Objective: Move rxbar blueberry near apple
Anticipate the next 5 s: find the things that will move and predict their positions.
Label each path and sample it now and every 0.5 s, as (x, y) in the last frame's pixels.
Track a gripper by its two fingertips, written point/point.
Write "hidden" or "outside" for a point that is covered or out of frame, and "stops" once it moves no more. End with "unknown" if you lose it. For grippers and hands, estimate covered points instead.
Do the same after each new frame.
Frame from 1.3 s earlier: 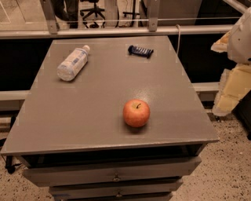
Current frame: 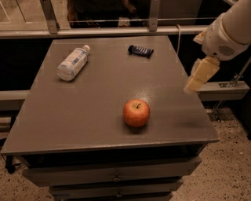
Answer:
robot gripper: (187, 91)/(195, 40) (175, 79)/(190, 38) (167, 72)/(185, 38) (161, 69)/(180, 39) (154, 68)/(174, 39) (141, 61)/(161, 36) (138, 58)/(158, 36) (139, 57)/(160, 36) (139, 57)/(159, 38) (139, 58)/(156, 42) (142, 57)/(150, 49)

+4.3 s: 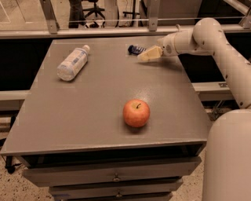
blue rxbar snack bar: (141, 51) (139, 51) (139, 51) (141, 50) (141, 51) (140, 58) (142, 70) (147, 80) (149, 87) (147, 93) (147, 96)
robot gripper: (138, 58)/(158, 40) (141, 58)/(152, 47) (144, 55)/(149, 50) (147, 50)/(148, 49) (147, 48)/(148, 47) (147, 55)/(147, 54) (150, 71)/(151, 69) (157, 81)/(158, 79) (160, 84)/(161, 82) (159, 89)/(160, 86) (162, 97)/(158, 86)

